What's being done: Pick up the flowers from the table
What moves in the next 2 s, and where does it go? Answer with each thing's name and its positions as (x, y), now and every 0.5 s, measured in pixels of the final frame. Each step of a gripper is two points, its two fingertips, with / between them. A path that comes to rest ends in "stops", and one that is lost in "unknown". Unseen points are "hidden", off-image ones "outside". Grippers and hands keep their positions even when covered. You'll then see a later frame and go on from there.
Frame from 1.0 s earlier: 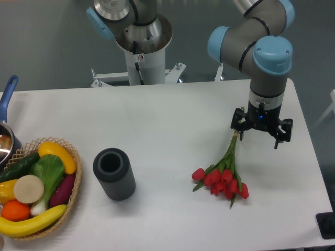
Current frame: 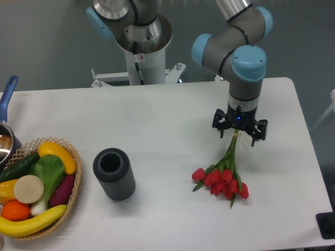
gripper: (253, 143)/(224, 136) (239, 145)/(213, 137) (242, 149)/(217, 141) (233, 150)/(226, 148) (235, 146)/(234, 146)

